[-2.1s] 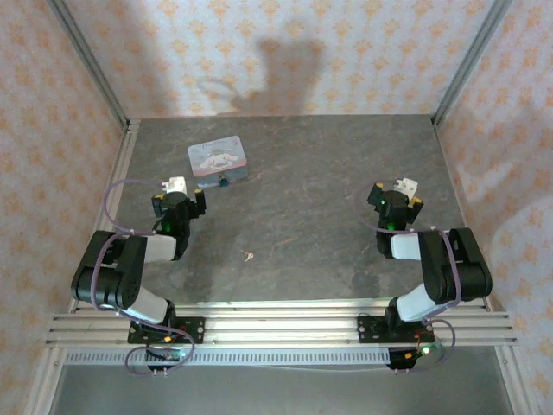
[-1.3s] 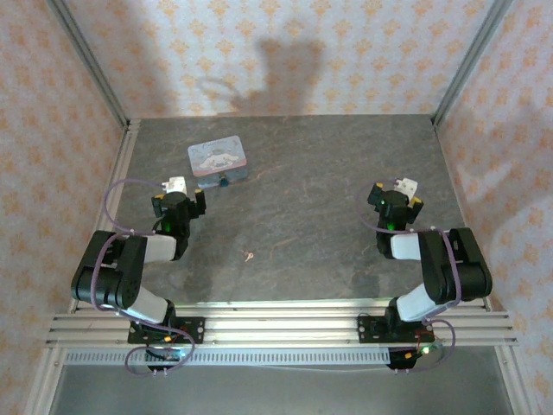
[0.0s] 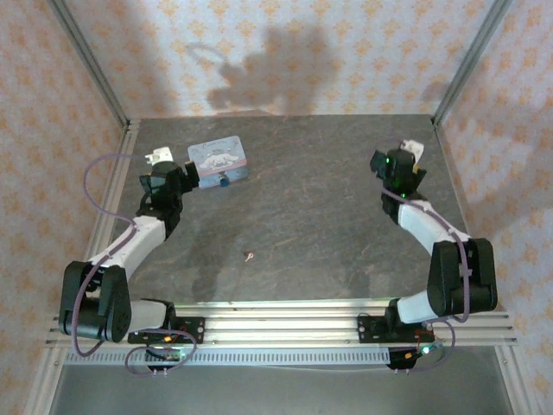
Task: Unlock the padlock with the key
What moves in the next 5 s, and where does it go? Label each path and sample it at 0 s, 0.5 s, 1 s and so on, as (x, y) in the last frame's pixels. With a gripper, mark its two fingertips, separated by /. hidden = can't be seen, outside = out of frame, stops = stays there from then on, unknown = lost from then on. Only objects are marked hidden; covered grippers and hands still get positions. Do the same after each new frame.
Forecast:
light blue tin box: (219, 162) (226, 163) (233, 163) (271, 175) (289, 185) stops
small blue padlock: (224, 181) (229, 182) (234, 183) (270, 196) (289, 207) (289, 207) hidden hidden hidden hidden (289, 207)
robot's left gripper: (154, 174)/(185, 166) (170, 161)/(191, 147) (206, 159)/(221, 151) (247, 168)/(263, 162) (257, 176)/(278, 171) (207, 210)/(232, 205) (196, 258)/(216, 250) (195, 264)/(215, 256) stops
robot's right gripper: (383, 156)/(412, 168) (310, 142)/(333, 151) (271, 146)/(294, 152) (304, 168)/(325, 176) (320, 168)/(343, 177) (276, 201)/(296, 199) (251, 244)/(261, 236) (244, 257)/(254, 246) (246, 256)/(253, 248) (246, 259)/(251, 252) (248, 255)/(249, 254)

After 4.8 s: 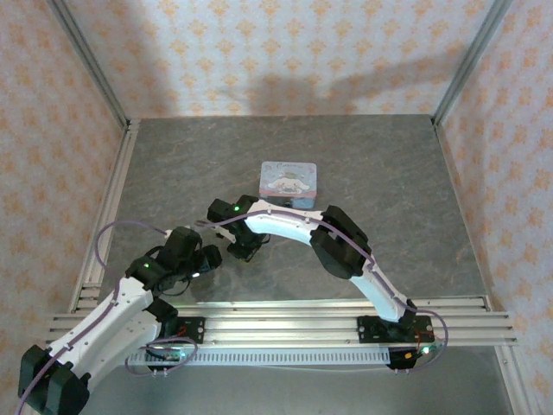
small silver keys: hidden hidden hidden (240, 235) (247, 223) (254, 214) (257, 211) (260, 208) (262, 205) (268, 207) (273, 213)
robot's left gripper: (194, 264)/(215, 256) (193, 264)/(215, 255) (193, 260)/(213, 251) (204, 257)/(219, 247) (221, 225)/(231, 218) (240, 206)/(247, 205) (249, 208)/(255, 207) (254, 206)/(254, 206) (255, 193)/(255, 193) (272, 202)/(272, 202) (274, 206)/(274, 207)
robot's right gripper: (248, 256)/(250, 254) (249, 254)/(250, 254) (250, 247)/(251, 246) (246, 245)/(247, 244) (252, 220)/(253, 220) (260, 216)/(260, 216) (258, 216)/(258, 215) (258, 216)/(258, 216) (271, 221)/(279, 214) (278, 224)/(283, 217) (270, 224)/(271, 222)

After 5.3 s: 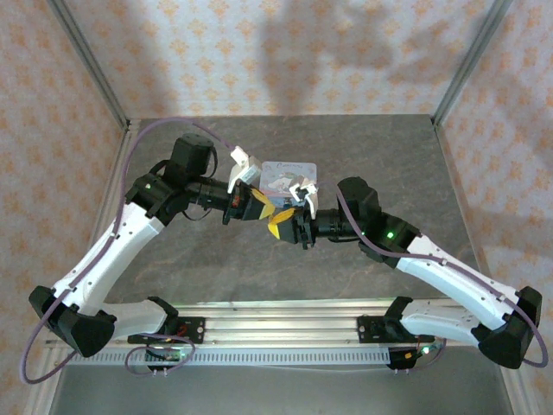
small silver keys: (272, 214) (271, 217) (271, 218) (269, 217) (266, 209) (264, 194) (263, 193) (261, 193) (260, 193) (260, 195) (261, 198)
robot's left gripper: (273, 208)/(273, 208) (274, 211)/(274, 211) (273, 213)/(273, 213) (270, 203)/(272, 209) (248, 185)/(262, 189) (250, 190)/(255, 188) (254, 185)/(257, 184) (256, 190)/(259, 189) (259, 190)/(259, 190) (258, 193)/(258, 193) (257, 196)/(257, 196)
robot's right gripper: (270, 226)/(271, 223) (274, 225)/(277, 220) (270, 222)/(270, 222) (267, 217)/(267, 217) (273, 198)/(273, 197) (267, 193)/(268, 193) (263, 193)/(263, 193) (262, 191)/(262, 191) (262, 191)/(263, 191) (261, 195)/(262, 195) (262, 196)/(264, 195)

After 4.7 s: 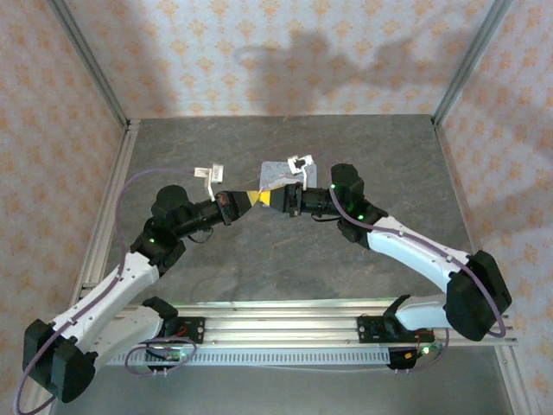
small silver keys: (260, 195) (261, 201) (263, 203) (264, 206) (265, 207) (264, 207) (264, 206) (264, 205) (265, 205) (264, 209) (258, 215)
robot's left gripper: (258, 194)/(258, 194) (256, 199)/(257, 199) (260, 201)/(260, 201) (263, 205)/(263, 205) (258, 204)/(262, 206) (258, 202)/(263, 204) (259, 198)/(263, 199) (259, 201)/(262, 203) (261, 203)/(264, 204) (264, 204)/(264, 204) (256, 209)/(256, 210)
robot's right gripper: (261, 196)/(262, 196) (267, 195)/(269, 193) (266, 197)/(269, 194) (263, 199)/(263, 199) (266, 198)/(267, 198) (264, 201)/(264, 200) (263, 197)/(263, 197) (264, 196)/(264, 195) (264, 194)/(265, 194) (265, 194)/(265, 194) (266, 194)/(271, 190)

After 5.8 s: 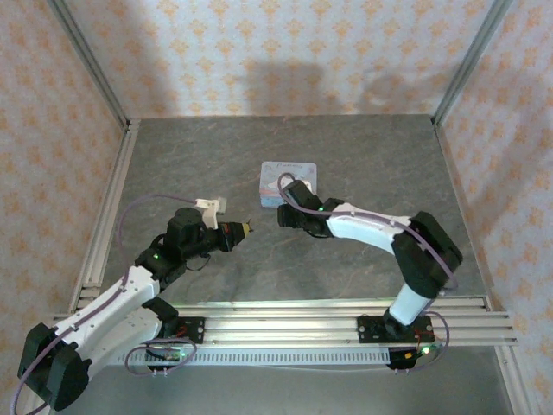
small silver keys: (250, 227) (251, 232) (250, 231) (249, 232) (245, 239) (250, 238) (259, 231) (267, 221) (273, 212) (275, 207) (276, 207)
robot's left gripper: (247, 227)/(247, 227) (247, 230)/(247, 230) (247, 230)/(247, 230) (248, 232)/(248, 232) (245, 238)/(245, 238) (248, 238)/(248, 238) (258, 234)/(258, 234) (266, 225)/(266, 225) (271, 218)/(271, 218) (273, 211)/(274, 211) (275, 213)/(275, 213)
robot's right gripper: (284, 214)/(300, 213) (282, 208)/(297, 208) (283, 204)/(295, 205) (283, 203)/(292, 204) (281, 201)/(286, 201) (277, 206)/(281, 206) (280, 203)/(284, 204) (284, 204)/(287, 205) (283, 201)/(285, 202) stops

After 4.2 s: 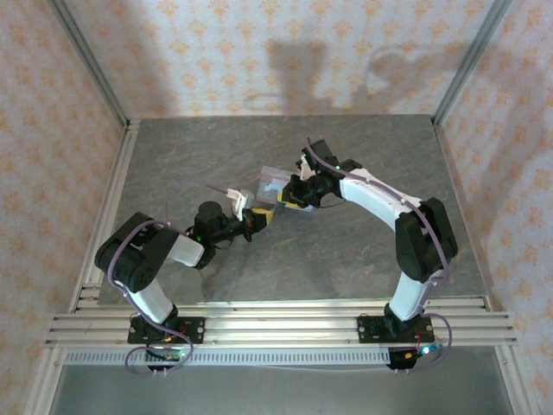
small blue padlock: (281, 199) (282, 198) (280, 196) (279, 195) (280, 195) (280, 197) (299, 214) hidden hidden hidden hidden
small silver keys: (274, 209) (276, 206) (277, 207) (276, 205) (276, 203) (276, 204) (275, 210) (266, 217) (256, 222) (254, 226) (253, 228)
robot's left gripper: (271, 213)/(271, 213) (274, 212)/(274, 212) (275, 214)/(275, 214) (273, 211)/(273, 211) (274, 209)/(274, 209) (274, 210)/(274, 210) (272, 215)/(272, 215) (264, 221)/(265, 221) (254, 225)/(254, 225) (251, 229)/(251, 229) (251, 230)/(251, 230)
robot's right gripper: (283, 201)/(285, 202) (284, 200)/(286, 201) (284, 198)/(284, 198) (284, 198)/(284, 198) (284, 197)/(284, 197) (286, 200)/(286, 200) (290, 200)/(290, 201) (288, 216)/(301, 218) (285, 215)/(298, 215) (284, 211)/(295, 211) (284, 207)/(288, 207)

